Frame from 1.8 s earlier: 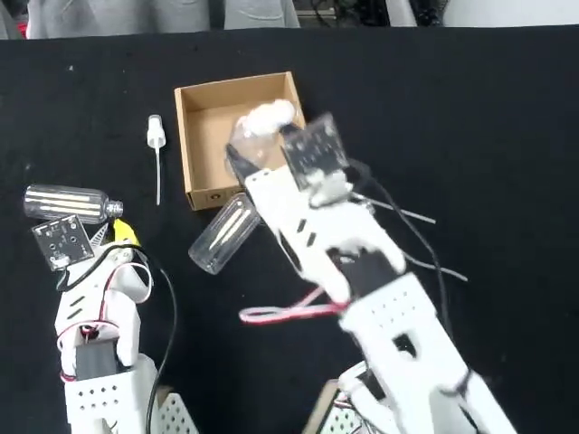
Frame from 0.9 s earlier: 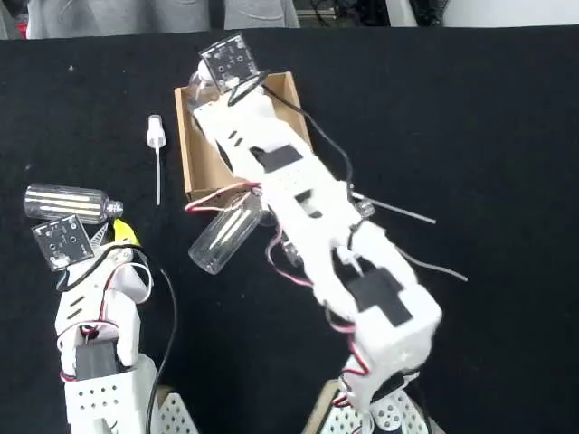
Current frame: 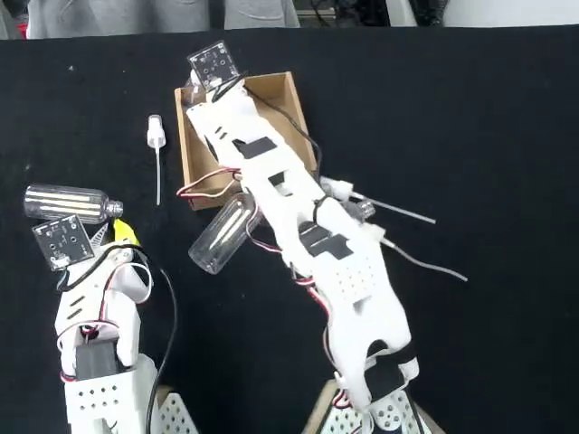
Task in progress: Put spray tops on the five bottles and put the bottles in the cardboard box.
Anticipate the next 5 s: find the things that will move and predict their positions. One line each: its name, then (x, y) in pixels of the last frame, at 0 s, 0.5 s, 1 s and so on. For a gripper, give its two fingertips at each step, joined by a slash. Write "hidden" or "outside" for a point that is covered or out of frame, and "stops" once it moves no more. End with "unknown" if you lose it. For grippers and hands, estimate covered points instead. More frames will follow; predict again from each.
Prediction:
clear bottle with spray top: (201, 101) (204, 101) (206, 101) (209, 100) (211, 97) (211, 95) stops
right gripper: (186, 104)/(217, 90) (189, 108)/(220, 95) (192, 112)/(222, 99) (195, 115)/(225, 102) (197, 117)/(227, 105) (199, 122)/(230, 108) (202, 127)/(236, 108) (203, 131)/(240, 109) (204, 133)/(243, 111) (213, 134)/(253, 113) (248, 136)/(285, 117)

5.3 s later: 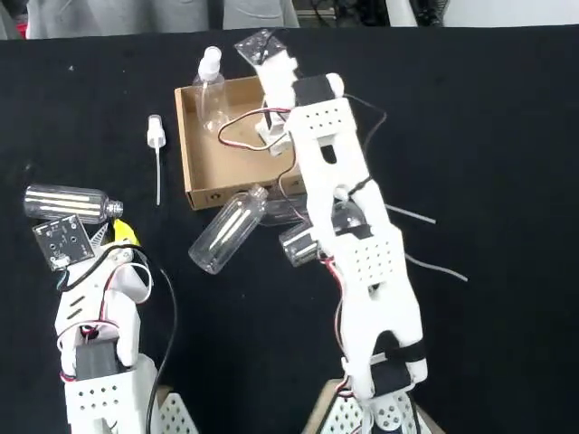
clear bottle with spray top: (212, 91) (212, 91) (217, 96) (223, 100) stops
cardboard box: (244, 139) (245, 141) (249, 146) (252, 152) stops
clear plastic bottle: (228, 231) (228, 231) (232, 247) (236, 262) (238, 269) stops
clear plastic bottle: (292, 209) (292, 210) (290, 217) (288, 224) stops
clear plastic bottle: (326, 231) (326, 231) (325, 244) (325, 256) (325, 261) stops
right gripper: (264, 143)/(299, 124) (282, 167)/(317, 148) (288, 179)/(322, 161) (294, 190)/(327, 173) (300, 191)/(333, 175) (305, 180)/(342, 163) (323, 189)/(363, 172) (335, 208)/(377, 196) (333, 215)/(379, 211) (332, 222)/(381, 227) (331, 229)/(381, 240)

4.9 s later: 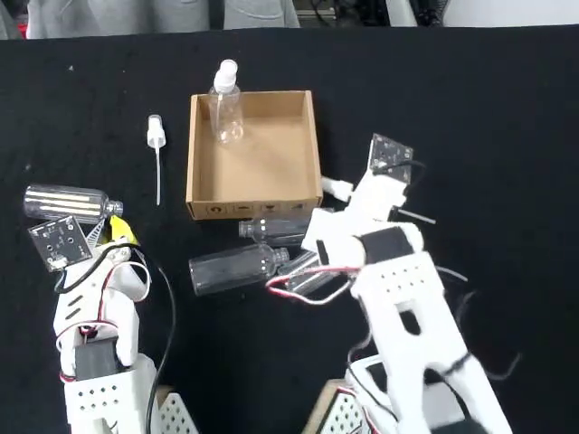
clear plastic bottle: (325, 261) (327, 262) (329, 263) (333, 266) (343, 274) (342, 289) (330, 300) (329, 296) (329, 297) (329, 296) (329, 292)
right gripper: (331, 228)/(382, 239) (331, 233)/(379, 245) (331, 238)/(376, 251) (331, 243)/(373, 256) (330, 253)/(372, 256) (319, 271)/(359, 262) (305, 291)/(341, 273) (306, 293)/(340, 275) (307, 290)/(339, 273) (307, 292)/(339, 275) (306, 281)/(339, 264)

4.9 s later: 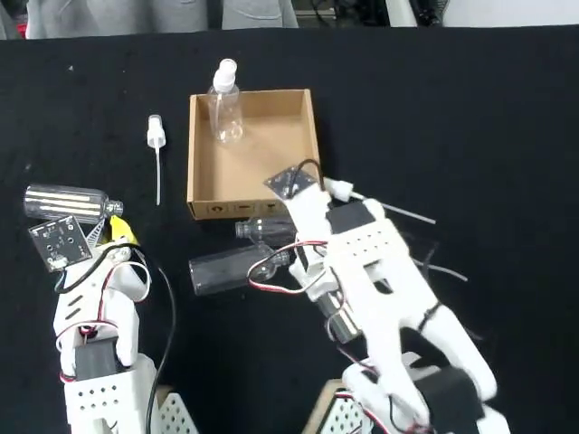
clear plastic bottle: (328, 295) (331, 279) (365, 257) (372, 250) stops
left gripper: (105, 219)/(113, 216) (105, 219)/(113, 216) (105, 219)/(113, 216) (103, 218)/(114, 215) (87, 198)/(109, 194) (87, 173)/(124, 171) (93, 153)/(133, 151) (100, 136)/(139, 132) (112, 127)/(149, 119) (132, 131)/(161, 125) (145, 135)/(167, 131)
right gripper: (306, 288)/(338, 270) (305, 256)/(339, 241) (342, 232)/(380, 223) (347, 227)/(387, 218) stops

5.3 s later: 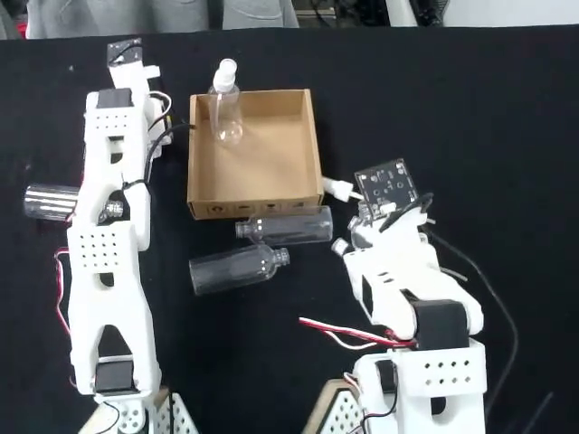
white spray top: (155, 149) (147, 155) (133, 157) (116, 161) (114, 208) (128, 252) (143, 289) (145, 301) (143, 305) (138, 302) (138, 294)
left gripper: (147, 137)/(166, 135) (142, 134)/(160, 134) (130, 135)/(148, 137) (117, 132)/(137, 135) (120, 169)/(141, 171) (131, 216)/(151, 218) (142, 257)/(162, 260) (146, 269)/(166, 273) (142, 280)/(164, 284) (140, 273)/(161, 276) (143, 255)/(164, 258)

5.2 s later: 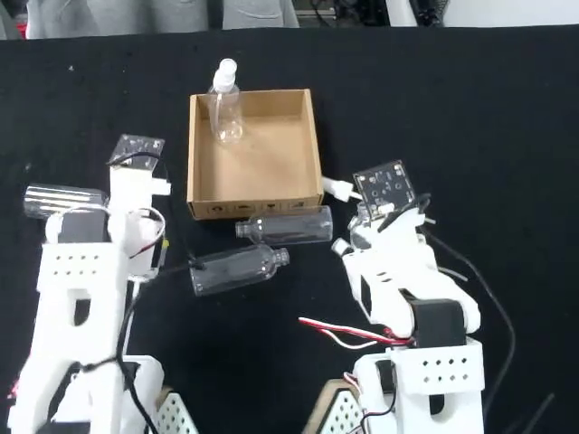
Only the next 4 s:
clear plastic bottle: (375, 249) (361, 244) (351, 221) (325, 229) (299, 239) (282, 253) (275, 259) (269, 263) (264, 266)
white spray top: (138, 291) (145, 250) (152, 204) (146, 181) (140, 166) (137, 181) (144, 188) (166, 195) (185, 201)
left gripper: (145, 248)/(165, 250) (146, 204)/(167, 206) (137, 167)/(160, 166) (120, 151)/(146, 146) (104, 143)/(132, 136) (94, 162)/(122, 155) (100, 167)/(128, 162) (128, 171)/(156, 169) (150, 175)/(179, 175)
right gripper: (349, 226)/(389, 217) (337, 228)/(376, 215) (325, 210)/(367, 194) (299, 225)/(340, 205) (275, 242)/(313, 217) (260, 261)/(295, 229) (253, 268)/(287, 231) (248, 274)/(280, 236) (244, 279)/(275, 240)

